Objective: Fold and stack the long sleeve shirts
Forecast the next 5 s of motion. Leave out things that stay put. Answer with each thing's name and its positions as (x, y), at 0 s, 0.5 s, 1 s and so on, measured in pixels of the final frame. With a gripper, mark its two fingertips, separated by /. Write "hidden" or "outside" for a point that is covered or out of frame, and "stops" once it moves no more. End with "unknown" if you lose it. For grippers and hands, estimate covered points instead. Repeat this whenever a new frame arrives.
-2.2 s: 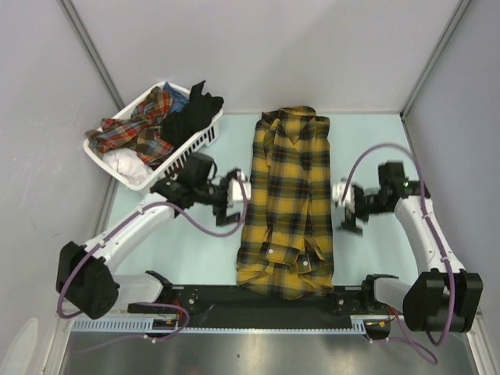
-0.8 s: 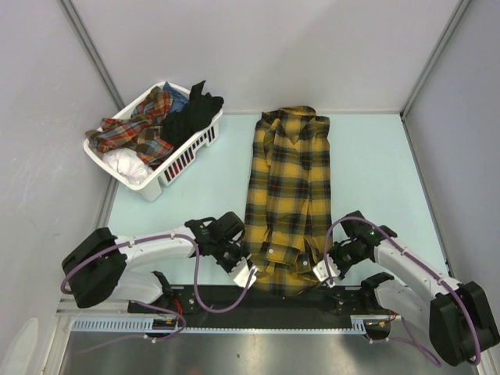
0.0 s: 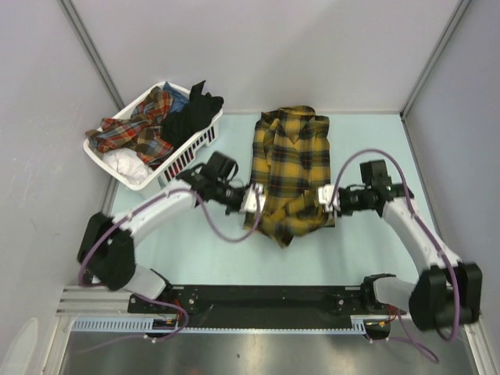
yellow plaid shirt: (291, 174) (291, 157) (291, 157) (291, 156) (291, 158) (291, 160) (291, 164) stops
robot's left gripper: (257, 213)/(257, 213) (258, 164)/(258, 164) (261, 165)/(261, 165) (260, 164)/(260, 165) (255, 157)/(260, 169) (254, 161)/(261, 167) (268, 201)/(276, 196) (266, 200)/(273, 202) (274, 209)/(281, 205) (258, 197)/(267, 195) (276, 183)/(284, 177)
robot's right gripper: (320, 208)/(320, 208) (317, 169)/(317, 169) (320, 172)/(320, 172) (328, 160)/(340, 155) (292, 173)/(296, 173) (294, 181)/(297, 182) (298, 202)/(301, 206) (304, 197)/(309, 206) (291, 197)/(295, 207) (308, 191)/(313, 203) (278, 192)/(282, 202)

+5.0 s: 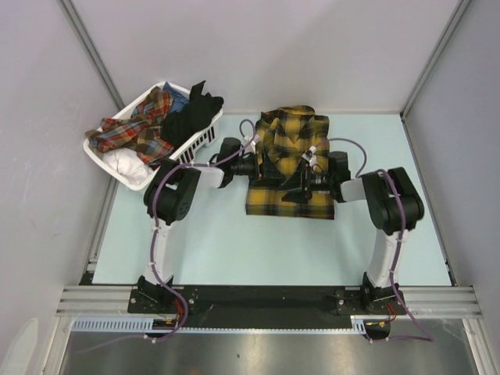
robot's left gripper: (276, 182)/(285, 177) (269, 156)/(279, 151) (265, 152)/(274, 150) (272, 186)/(280, 189) (268, 197)/(276, 195) (267, 194)/(276, 194) (271, 183)/(279, 184) (262, 195)/(271, 193) (274, 211)/(281, 211) (256, 210)/(263, 204) (252, 191)/(257, 200)
robot's right gripper: (278, 189)/(282, 198) (280, 193)/(284, 203) (280, 182)/(284, 192) (281, 167)/(284, 176) (285, 156)/(289, 166) (300, 149)/(303, 159) (302, 175)/(305, 186) (316, 190)/(320, 201) (292, 205)/(297, 214) (309, 201)/(309, 213) (321, 196)/(328, 194)

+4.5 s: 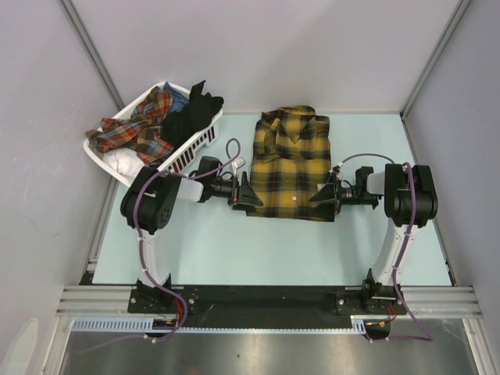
yellow plaid shirt: (291, 166) (291, 166) (291, 165) (291, 165) (290, 184) (291, 189) (292, 184) (294, 184) (293, 194) (288, 214) (281, 223)
robot's left gripper: (255, 210)/(262, 205) (253, 191)/(257, 201) (258, 213)/(255, 228) (262, 211)/(262, 212) (259, 230)/(259, 230) (261, 195)/(261, 195) (264, 172)/(264, 175) (233, 153)/(242, 171) (264, 194)/(261, 217) (256, 228)/(256, 228) (263, 200)/(257, 220)
robot's right gripper: (310, 202)/(310, 214) (321, 197)/(328, 192) (318, 230)/(320, 219) (318, 216)/(318, 216) (322, 233)/(322, 233) (325, 207)/(325, 207) (318, 184)/(318, 184) (318, 186)/(318, 186) (316, 188)/(316, 188) (308, 213)/(308, 213) (309, 193)/(311, 187)

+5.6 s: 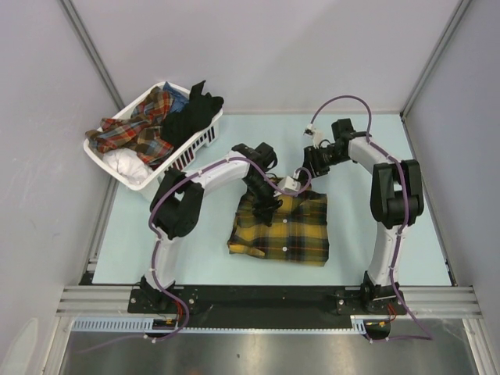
yellow plaid shirt: (281, 223) (281, 223) (281, 223) (282, 219) (283, 211) (283, 206) (283, 203) stops
robot's left gripper: (274, 215)/(271, 226) (278, 210)/(276, 221) (279, 217)/(279, 217) (280, 206)/(280, 206) (285, 183)/(285, 183) (285, 176)/(285, 176) (281, 161)/(283, 170) (257, 167)/(262, 180) (246, 206)/(254, 211) (235, 188)/(247, 198) (276, 177)/(286, 177)
robot's right gripper: (297, 181)/(301, 180) (294, 175)/(298, 174) (290, 180)/(295, 179) (292, 181)/(294, 180) (292, 180)/(293, 180) (292, 178)/(293, 178) (303, 160)/(308, 157) (304, 187)/(308, 183) (290, 212)/(294, 211) (298, 188)/(305, 186) (284, 179)/(291, 186)

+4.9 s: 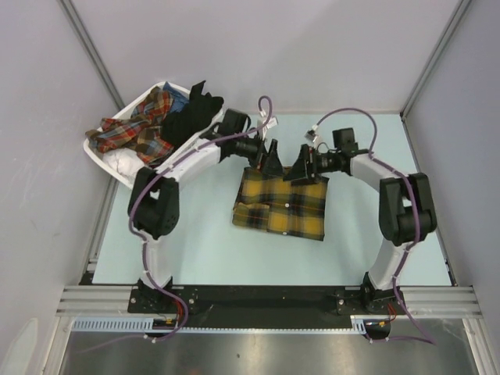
robot's left gripper: (275, 168)/(285, 174) (259, 173)/(269, 167) (269, 196)/(276, 201) (253, 219)/(260, 212) (303, 182)/(312, 198) (313, 208)/(322, 220) (322, 203)/(330, 212) (320, 212)/(322, 214) (315, 207)/(315, 207) stops
robot's right gripper: (284, 179)/(292, 183) (297, 165)/(302, 174) (285, 194)/(291, 196) (293, 210)/(298, 220) (335, 198)/(339, 203) (342, 205)/(346, 212) (343, 205)/(348, 212) (343, 204)/(347, 211) (334, 206)/(336, 208) (324, 213)/(325, 215) (320, 213)/(321, 215)

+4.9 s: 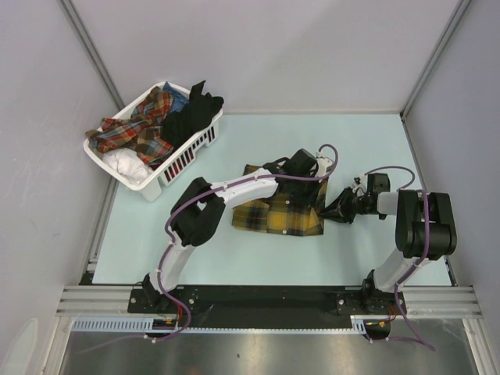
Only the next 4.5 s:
robot's left gripper: (315, 206)/(315, 206) (312, 207)/(312, 207) (285, 196)/(293, 202) (228, 192)/(235, 194) (238, 203)/(242, 204) (241, 207)/(247, 209) (244, 210)/(244, 210) (244, 208)/(244, 208) (241, 206)/(244, 207) (265, 198)/(274, 203)
robot's right gripper: (320, 213)/(322, 215) (319, 212)/(322, 216) (321, 214)/(321, 214) (323, 214)/(323, 214) (324, 214)/(324, 214) (324, 215)/(324, 215) (327, 213)/(327, 213) (329, 213)/(329, 213) (332, 211)/(333, 212) (304, 200)/(311, 207)

